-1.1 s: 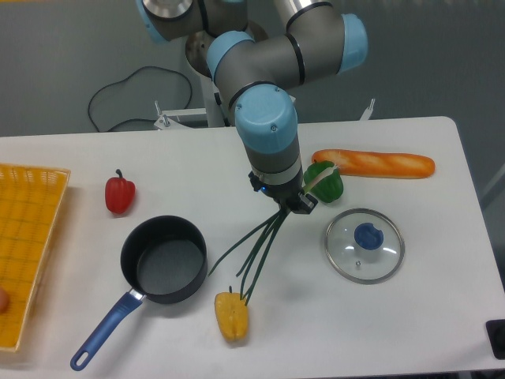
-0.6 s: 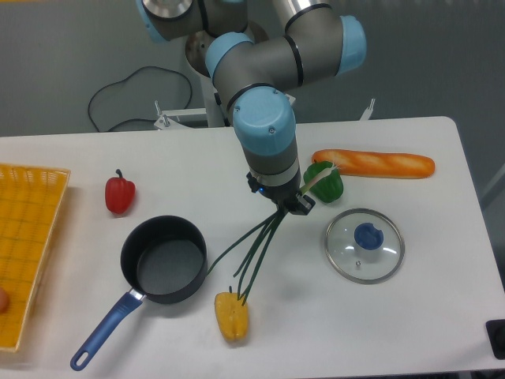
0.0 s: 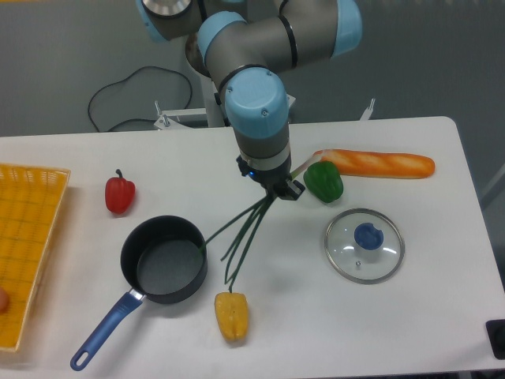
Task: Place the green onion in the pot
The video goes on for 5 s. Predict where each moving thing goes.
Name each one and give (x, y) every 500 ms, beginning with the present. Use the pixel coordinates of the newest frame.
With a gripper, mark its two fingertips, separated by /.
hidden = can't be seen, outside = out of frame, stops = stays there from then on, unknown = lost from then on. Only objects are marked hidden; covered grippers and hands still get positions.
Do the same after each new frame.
green onion: (260, 212) (236, 204) (209, 198) (198, 198) (193, 200) (185, 206) (181, 213) (178, 220) (178, 223) (176, 226) (174, 226)
gripper: (277, 195)/(273, 192) (253, 187)/(249, 184) (229, 179)/(226, 175) (219, 180)/(216, 177) (212, 183)/(209, 180) (201, 188)/(197, 185) (199, 194)/(195, 191) (196, 199)/(191, 195) (195, 204)/(190, 200) stops

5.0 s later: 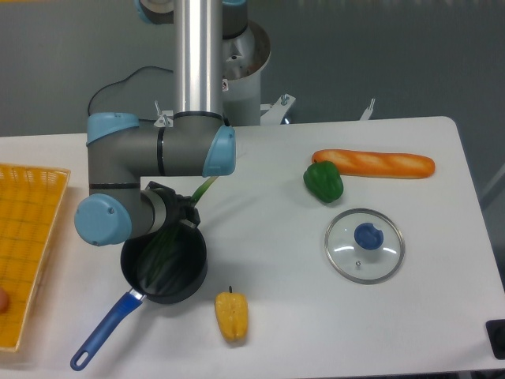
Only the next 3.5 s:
green onion: (174, 226) (174, 225) (174, 221) (174, 219) (176, 223) (181, 232) stops
gripper: (194, 204)/(189, 200) (194, 206)/(187, 201) (194, 201)/(188, 196) (193, 201)/(187, 197) (193, 204)/(184, 198) (202, 214)/(171, 191) (196, 221)/(162, 197) (197, 241)/(161, 219)

